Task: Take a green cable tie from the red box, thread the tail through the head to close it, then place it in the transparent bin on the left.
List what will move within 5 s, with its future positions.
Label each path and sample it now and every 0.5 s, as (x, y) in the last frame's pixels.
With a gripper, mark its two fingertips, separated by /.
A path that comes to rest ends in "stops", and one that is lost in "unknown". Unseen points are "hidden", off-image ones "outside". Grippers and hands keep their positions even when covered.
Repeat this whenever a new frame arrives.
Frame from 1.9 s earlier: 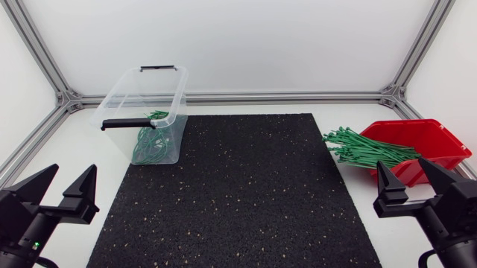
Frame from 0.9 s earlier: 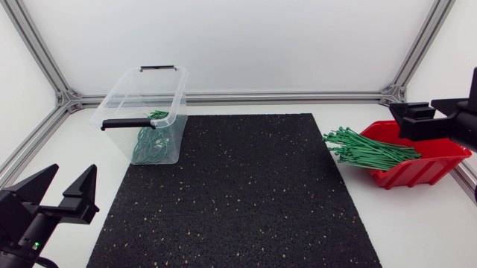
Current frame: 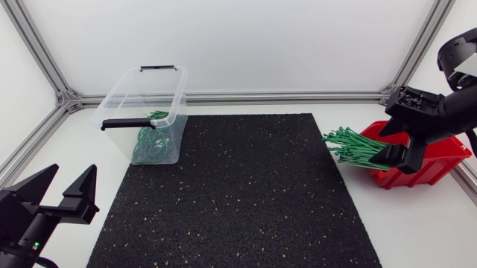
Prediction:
green cable tie: (384, 159) (384, 159) (384, 159) (384, 159) (384, 159) (385, 158) (394, 150) (411, 121) (398, 87) (348, 92) (291, 120)
robot's right gripper: (366, 164)/(376, 136) (351, 180)/(353, 155) (348, 172)/(348, 159) (347, 172)/(347, 164) (350, 172)/(350, 170) (357, 165)/(357, 165) (364, 141)/(364, 141) (375, 99)/(375, 99) (375, 33)/(375, 33) (323, 38)/(323, 38) (251, 65)/(252, 65)

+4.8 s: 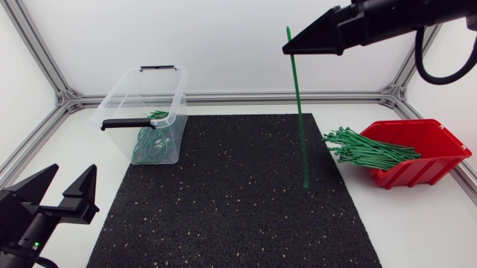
green cable tie: (300, 109) (277, 138) (255, 167) (238, 192) (240, 200) (243, 208) stops
robot's right gripper: (277, 53)/(277, 53) (230, 85)/(231, 86) (224, 124)/(225, 124) (248, 138)/(255, 143) (259, 141)/(279, 136) (244, 188)/(249, 152) (263, 215)/(249, 181) (258, 218)/(237, 186) (241, 235)/(218, 203) (234, 245)/(216, 219) (230, 245)/(222, 233)

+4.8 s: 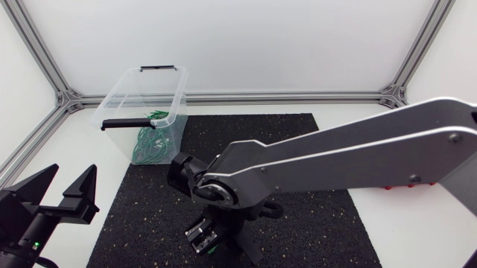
green cable tie: (243, 208) (243, 208) (243, 208) (243, 208) (252, 213) (254, 211) (255, 205) (254, 193) (249, 179) (240, 170) (228, 170)
robot's left gripper: (59, 165)/(100, 166) (59, 165)/(100, 166) (59, 165)/(100, 166) (59, 165)/(100, 166) (60, 165)/(100, 166) (61, 165)/(102, 167) (69, 164)/(109, 169) (83, 154)/(118, 164) (119, 140)/(137, 160) (149, 144)/(161, 173) (165, 136)/(170, 170)
robot's right gripper: (231, 246)/(220, 231) (229, 242)/(224, 235) (228, 239)/(224, 232) (228, 239)/(221, 229) (227, 239)/(226, 237) (225, 229)/(224, 229) (227, 214)/(227, 213) (229, 194)/(229, 193) (223, 173)/(223, 172) (213, 162)/(213, 161) (199, 160)/(199, 160)

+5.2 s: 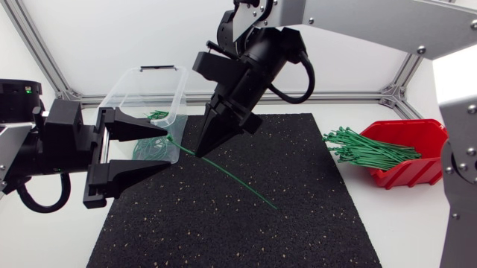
green cable tie: (223, 170) (212, 169) (203, 166) (199, 163) (199, 162) (200, 166) (200, 167) (198, 162) (190, 157) (187, 166) (185, 153)
robot's left gripper: (169, 133)/(171, 167) (170, 128)/(170, 161) (170, 128)/(168, 151) (169, 132)/(168, 146) (172, 135)/(170, 146) (174, 138)/(172, 146) (174, 141)/(174, 145) (175, 138)/(175, 138) (167, 130)/(167, 130) (168, 143)/(168, 143) (163, 120)/(163, 120)
robot's right gripper: (195, 159)/(194, 158) (182, 153)/(182, 153) (175, 151)/(175, 150) (175, 146)/(175, 146) (175, 146)/(175, 145) (176, 151)/(176, 150) (176, 151)/(176, 151) (181, 155)/(178, 151) (196, 161)/(193, 149) (200, 149)/(202, 132) (184, 156)/(191, 134)

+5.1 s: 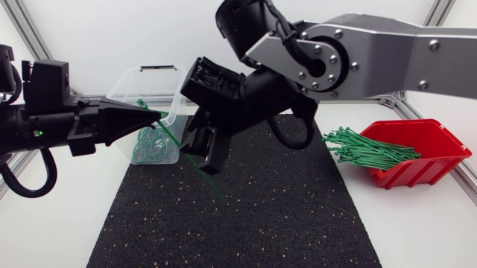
green cable tie: (184, 150) (186, 134) (184, 137) (177, 139) (168, 140) (158, 156) (156, 176) (171, 168) (171, 160) (163, 154) (156, 156)
robot's left gripper: (161, 117)/(161, 117) (158, 101)/(158, 101) (160, 101)/(160, 101) (160, 97)/(160, 97) (160, 93)/(161, 94) (162, 96)/(163, 96) (168, 123)/(168, 123) (197, 117)/(197, 117) (195, 104)/(195, 104) (186, 98)/(186, 98) (173, 106)/(173, 106)
robot's right gripper: (178, 152)/(186, 129) (167, 141)/(176, 126) (166, 134)/(167, 132) (159, 144)/(160, 142) (152, 151)/(153, 149) (152, 153)/(157, 146) (194, 165)/(203, 146) (236, 186)/(245, 153) (233, 185)/(243, 143) (225, 200)/(226, 157) (197, 203)/(187, 163)

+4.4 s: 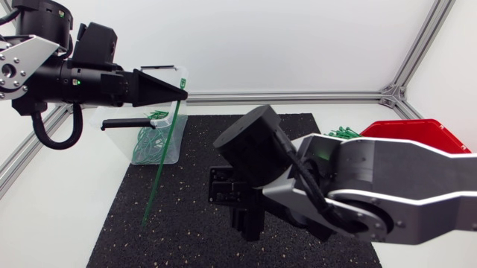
green cable tie: (164, 154) (157, 156) (151, 157) (145, 160) (142, 169) (147, 172) (149, 169) (147, 172) (147, 170) (150, 161) (156, 155)
robot's left gripper: (188, 98)/(188, 98) (175, 105)/(175, 105) (173, 110)/(173, 110) (170, 107)/(170, 107) (173, 115)/(173, 115) (182, 116)/(182, 116) (184, 117)/(184, 117) (184, 120)/(184, 120) (183, 118)/(183, 118) (187, 106)/(187, 106) (195, 94)/(195, 94)
robot's right gripper: (228, 199)/(231, 156) (199, 201)/(192, 160) (170, 209)/(153, 171) (148, 221)/(123, 190) (140, 231)/(115, 209) (131, 232)/(114, 218) (126, 230)/(113, 221) (121, 231)/(111, 224) (118, 230)/(109, 224) (115, 230)/(107, 224) (136, 213)/(130, 208)

